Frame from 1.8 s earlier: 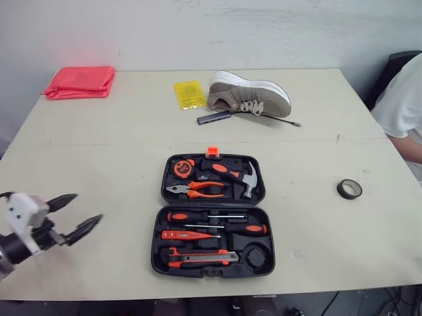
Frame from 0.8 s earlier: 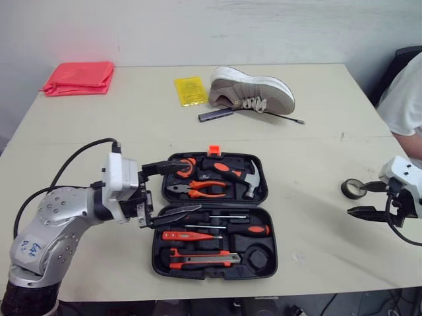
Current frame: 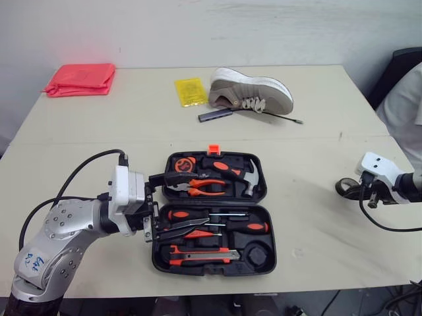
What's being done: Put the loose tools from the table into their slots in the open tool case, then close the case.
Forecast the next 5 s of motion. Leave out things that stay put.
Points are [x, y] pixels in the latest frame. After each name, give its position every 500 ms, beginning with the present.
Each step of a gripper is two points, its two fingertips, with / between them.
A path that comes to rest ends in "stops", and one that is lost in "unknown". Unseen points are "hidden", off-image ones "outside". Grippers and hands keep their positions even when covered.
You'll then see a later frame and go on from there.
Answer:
black electrical tape roll: [347, 188] [277, 226] [257, 258] [258, 255] [257, 256] [252, 253] [254, 255] [253, 255] [253, 255] [251, 255] [251, 248]
black tool case with orange latch: [214, 215] [214, 216] [212, 215] [214, 215] [212, 215] [207, 215] [209, 215] [209, 215] [209, 215] [207, 215] [207, 210]
left gripper: [198, 175]/[210, 219] [199, 196]/[206, 246] [200, 201]/[206, 252] [198, 200]/[205, 250] [193, 197]/[202, 246] [189, 209]/[194, 258] [172, 207]/[182, 251] [175, 207]/[184, 252] [137, 201]/[149, 226] [147, 201]/[152, 209] [159, 198]/[161, 201]
right gripper: [343, 196]/[347, 188] [274, 240]/[278, 232] [264, 274]/[266, 263] [265, 272]/[267, 261] [265, 271]/[249, 246] [247, 259]/[245, 253] [257, 246]/[255, 242] [249, 267]/[247, 263] [262, 233]/[262, 229] [262, 213]/[262, 210] [254, 200]/[254, 197]

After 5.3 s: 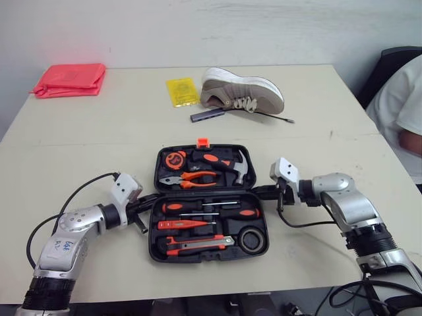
black electrical tape roll: [251, 240] [251, 240] [251, 238] [250, 237] [249, 233] [246, 223] hidden hidden hidden hidden hidden
black tool case with orange latch: [208, 204] [207, 203] [206, 202] [206, 201] [205, 198] [202, 182] [208, 205] [212, 211] [203, 208] [194, 198] [195, 195]
left gripper: [162, 195]/[164, 197] [128, 182]/[144, 190] [142, 171]/[157, 175] [158, 173]/[163, 176] [158, 172]/[162, 175] [148, 162]/[152, 165] [114, 182]/[132, 199] [127, 177]/[133, 183] [156, 183]/[158, 186] [147, 198]/[149, 200] [176, 193]/[177, 195]
right gripper: [247, 194]/[247, 190] [261, 184]/[264, 175] [251, 175]/[252, 171] [246, 173]/[247, 169] [242, 172]/[244, 168] [244, 164]/[247, 159] [257, 184]/[263, 166] [273, 230]/[274, 223] [253, 228]/[253, 224] [238, 196]/[238, 193] [231, 198]/[232, 195]

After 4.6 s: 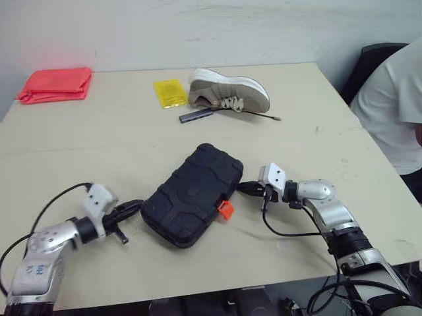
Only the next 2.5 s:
left gripper: [144, 201]/[145, 203] [184, 191]/[185, 193] [215, 184]/[216, 186] [212, 187]/[212, 190] [209, 190]/[210, 192] [208, 195]/[209, 197]
right gripper: [235, 188]/[236, 186] [230, 200]/[231, 198] [230, 214]/[231, 212] [230, 220]/[231, 217] [220, 213]/[220, 210] [220, 199]/[220, 196]

